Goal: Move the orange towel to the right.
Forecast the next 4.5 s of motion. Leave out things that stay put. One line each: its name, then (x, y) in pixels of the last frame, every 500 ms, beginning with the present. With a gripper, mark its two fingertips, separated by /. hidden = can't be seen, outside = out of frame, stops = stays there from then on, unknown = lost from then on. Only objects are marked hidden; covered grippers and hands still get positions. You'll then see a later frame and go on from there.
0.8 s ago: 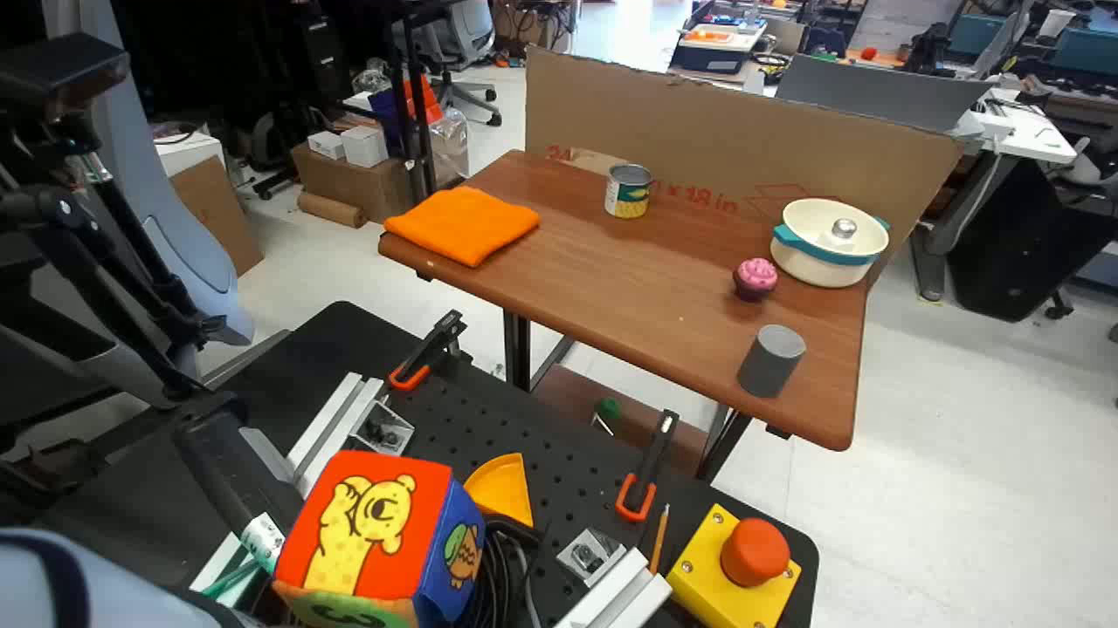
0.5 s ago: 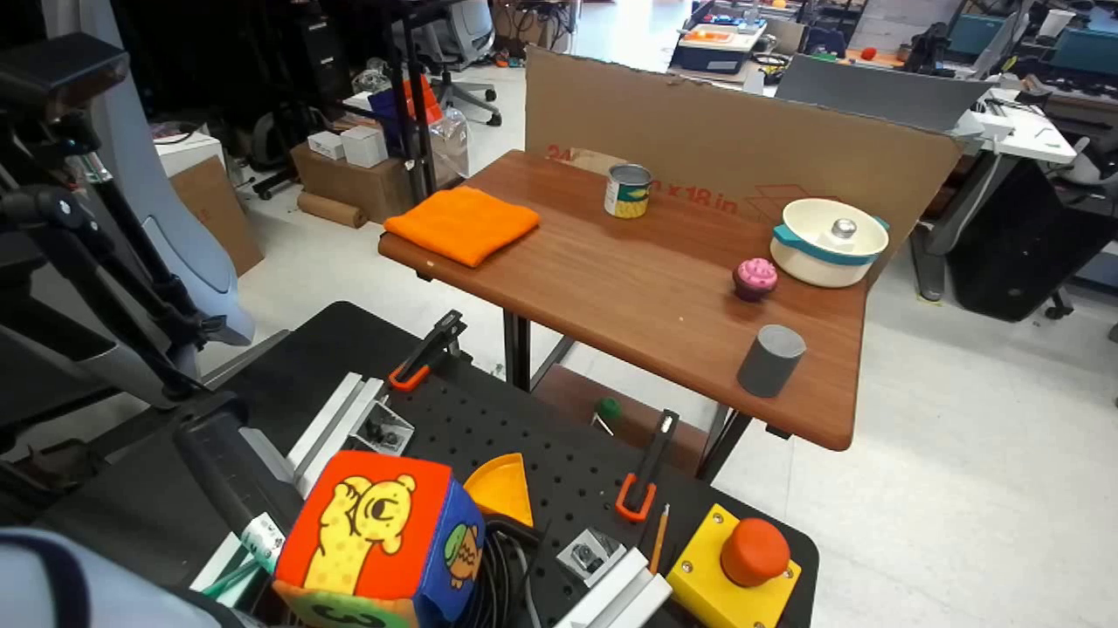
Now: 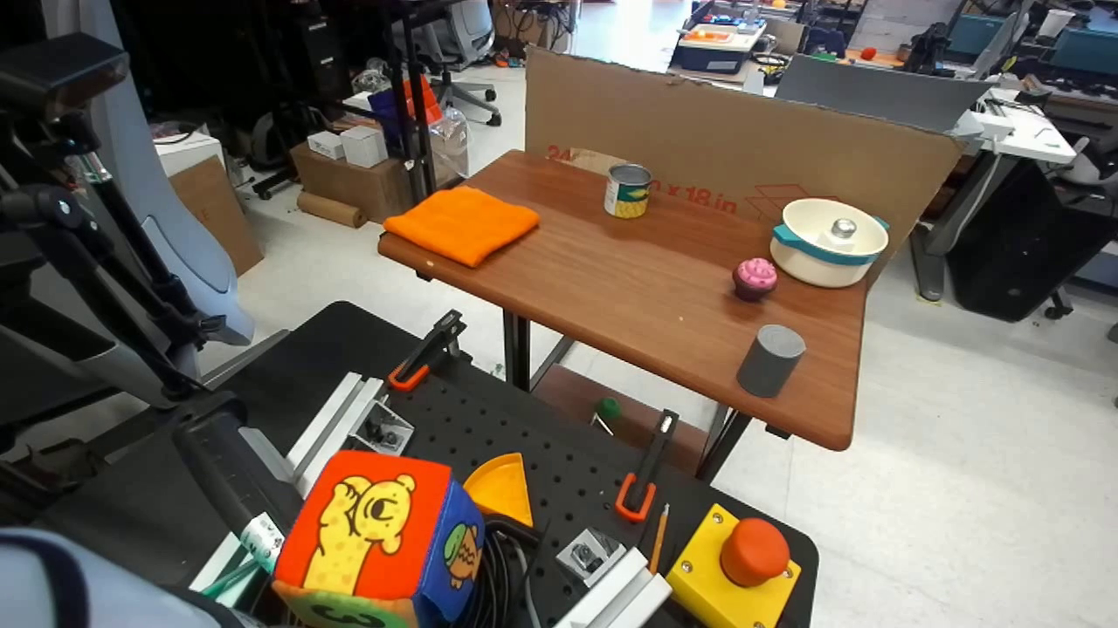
orange towel: (463, 223) (463, 223) (463, 223) (463, 223) (469, 222) (489, 223) (559, 239) (593, 267) (615, 279) (612, 280)
gripper: outside (538, 105)/(472, 91) (507, 185)/(446, 170) (482, 216)/(424, 197) (485, 225)/(431, 204) (516, 236)/(467, 215) (584, 264)/(541, 242) (615, 283)/(570, 268) (640, 289)/(590, 277) (641, 284)/(585, 275)

